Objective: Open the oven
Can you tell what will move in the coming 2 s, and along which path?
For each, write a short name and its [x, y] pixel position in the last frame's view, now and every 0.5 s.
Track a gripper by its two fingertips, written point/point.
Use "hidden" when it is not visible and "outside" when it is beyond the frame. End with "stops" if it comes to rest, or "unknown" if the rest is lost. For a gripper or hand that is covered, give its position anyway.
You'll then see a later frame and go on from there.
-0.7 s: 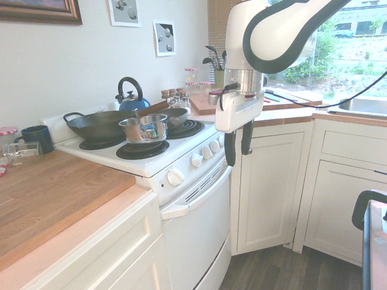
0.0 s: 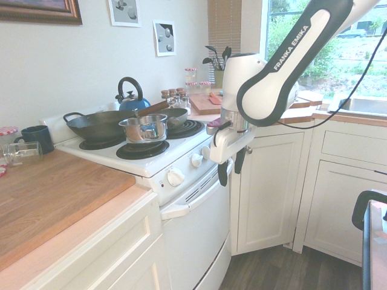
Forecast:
white oven door: [197, 225] [197, 225] [198, 225] [205, 229] [230, 240]
robot gripper: [224, 186]/[238, 173] [203, 188]/[218, 177] [200, 191]/[212, 181] [218, 203]/[229, 192] [264, 222]/[270, 209]

